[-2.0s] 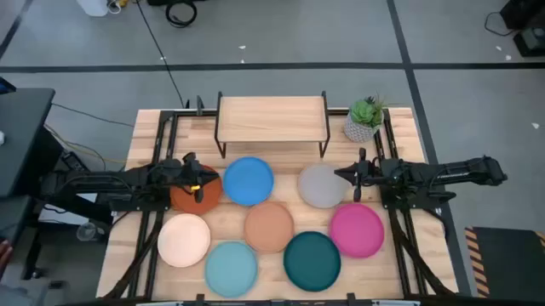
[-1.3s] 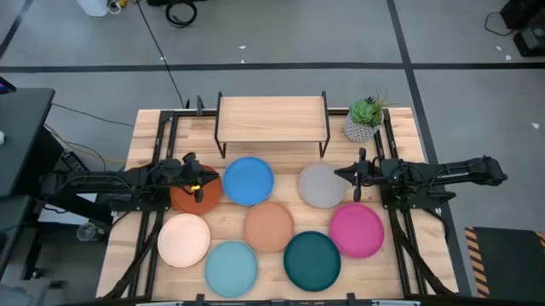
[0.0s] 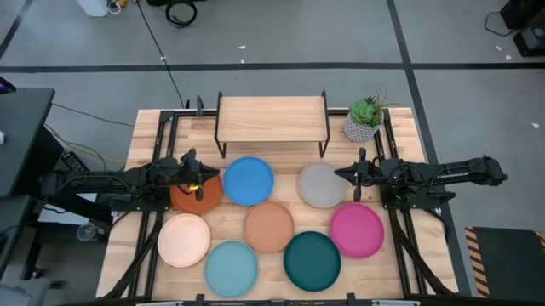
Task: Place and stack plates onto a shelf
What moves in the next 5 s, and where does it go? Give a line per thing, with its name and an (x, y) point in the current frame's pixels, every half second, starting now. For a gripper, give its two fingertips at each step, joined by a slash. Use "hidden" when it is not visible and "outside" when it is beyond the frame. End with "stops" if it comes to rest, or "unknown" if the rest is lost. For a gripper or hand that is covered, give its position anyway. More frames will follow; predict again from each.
grey plate: (322, 185) (322, 185) (322, 185) (322, 185) (322, 185) (321, 184) (321, 184) (307, 192) (282, 152) (301, 113) (297, 115)
robot's left gripper: (221, 170)/(221, 171) (213, 153)/(212, 154) (208, 146)/(207, 147) (209, 148)/(210, 150) (204, 142)/(205, 148) (204, 142)/(204, 147) (198, 136)/(195, 143) (194, 135)/(190, 142) (195, 136)/(191, 142) (195, 140)/(191, 146) (198, 139)/(196, 146)
robot's right gripper: (334, 172)/(334, 171) (342, 147)/(343, 146) (345, 146)/(344, 146) (340, 175)/(340, 175) (327, 207)/(328, 203) (320, 212)/(321, 202) (317, 208)/(317, 205) (310, 213)/(310, 212) (295, 173)/(295, 171) (302, 140)/(302, 139) (304, 139)/(304, 134)

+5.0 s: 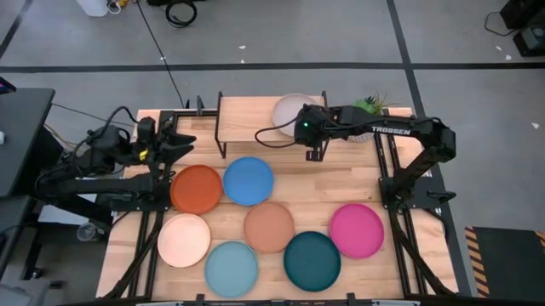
bright blue plate: (248, 180) (248, 180) (248, 180) (248, 180) (249, 180) (251, 180) (265, 157) (247, 112) (245, 107) (246, 113) (247, 115)
robot's left gripper: (198, 139)/(196, 146) (219, 174)/(218, 183) (225, 202)/(224, 212) (232, 200)/(230, 209) (236, 200)/(234, 206) (239, 202)/(239, 202) (251, 180)/(251, 180) (239, 128)/(239, 128) (242, 134)/(242, 134) (244, 135)/(243, 138) (235, 152)/(236, 162)
robot's right gripper: (304, 139)/(304, 134) (311, 140)/(312, 132) (308, 146)/(311, 137) (299, 152)/(303, 143) (299, 155)/(303, 147) (302, 154)/(307, 146) (311, 144)/(316, 136) stops

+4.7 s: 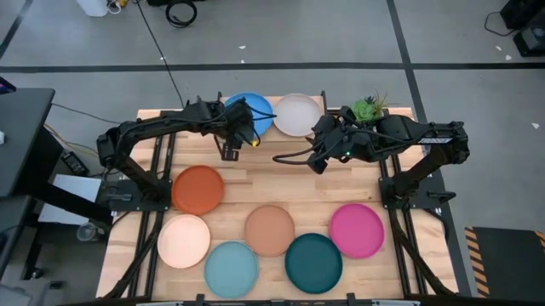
red-orange plate: (198, 190) (198, 190) (198, 190) (198, 190) (198, 186) (216, 197) (242, 162) (250, 122) (247, 113) stops
robot's left gripper: (243, 134)/(243, 142) (226, 176)/(227, 186) (221, 207)/(221, 217) (213, 201)/(217, 209) (211, 201)/(214, 206) (218, 214)/(218, 214) (246, 185)/(246, 185) (253, 136)/(253, 136) (249, 130)/(249, 136) (233, 179)/(232, 188) (213, 243)/(213, 250)
robot's right gripper: (307, 139)/(312, 130) (309, 141)/(315, 132) (308, 148)/(313, 140) (304, 150)/(309, 141) (303, 148)/(308, 140) (303, 148)/(308, 139) (303, 148)/(308, 139) (301, 141)/(306, 133) (301, 139)/(307, 131) (301, 143)/(306, 135) (300, 145)/(305, 137)

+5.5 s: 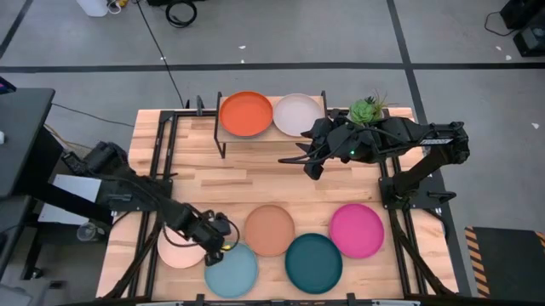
light blue plate: (231, 269) (227, 271) (245, 219) (272, 163) (300, 109) (298, 109) (296, 112) (297, 113) stops
robot's left gripper: (221, 241)/(223, 247) (222, 246)/(222, 246) (233, 198)/(233, 198) (263, 122)/(263, 122) (285, 88)/(285, 88) (286, 87)/(286, 87) (283, 90)/(283, 90) (281, 87)/(284, 91) (274, 81)/(277, 87) (257, 116)/(258, 122) (257, 177)/(257, 184)
robot's right gripper: (297, 144)/(301, 135) (297, 147)/(301, 138) (296, 152)/(299, 142) (304, 128)/(309, 119) (307, 118)/(314, 110) (311, 109)/(318, 102) (310, 103)/(317, 96) (310, 102)/(316, 95) (315, 103)/(321, 95) (332, 92)/(337, 83) (332, 104)/(336, 95)

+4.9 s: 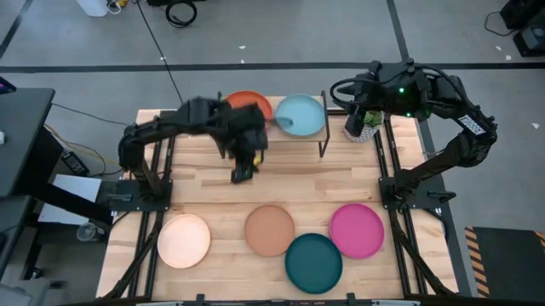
pale pink plate: (184, 241) (184, 241) (184, 241) (184, 241) (184, 240) (185, 240) (189, 248) (221, 228) (273, 158) (295, 118) (305, 108)
robot's left gripper: (258, 165)/(258, 172) (247, 198)/(246, 206) (224, 217)/(221, 224) (206, 229)/(204, 233) (202, 217)/(201, 221) (202, 216)/(200, 223) (197, 223)/(197, 223) (225, 205)/(225, 205) (261, 142)/(261, 142) (280, 110)/(280, 110) (288, 97)/(288, 97)
robot's right gripper: (332, 102)/(336, 92) (330, 109)/(334, 100) (323, 113)/(327, 104) (307, 123)/(311, 115) (291, 139)/(295, 130) (288, 138)/(292, 129) (288, 137)/(292, 128) (298, 128)/(302, 119) (316, 106)/(321, 97) (331, 84)/(336, 76) (331, 85)/(336, 77)

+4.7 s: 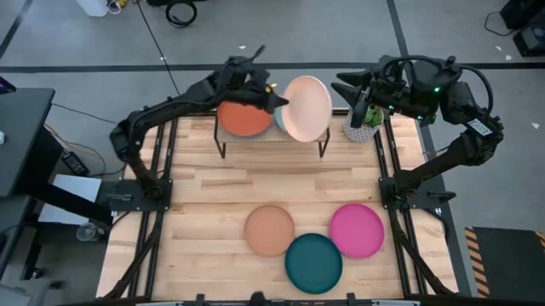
robot's left gripper: (287, 101)/(287, 101) (285, 98)/(285, 98) (280, 97)/(282, 99) (282, 75)/(285, 79) (274, 139)/(274, 146) (263, 167)/(264, 172) (246, 184)/(247, 189) (231, 198)/(233, 203) (229, 199)/(230, 200) (230, 180)/(230, 181) (231, 180)/(232, 181)
robot's right gripper: (331, 84)/(336, 76) (331, 85)/(336, 77) (331, 85)/(336, 77) (332, 86)/(337, 78) (324, 122)/(327, 113) (304, 147)/(306, 139) (310, 165)/(311, 156) (307, 197)/(307, 189) (331, 215)/(329, 208) (337, 210)/(334, 201) (342, 213)/(338, 205)

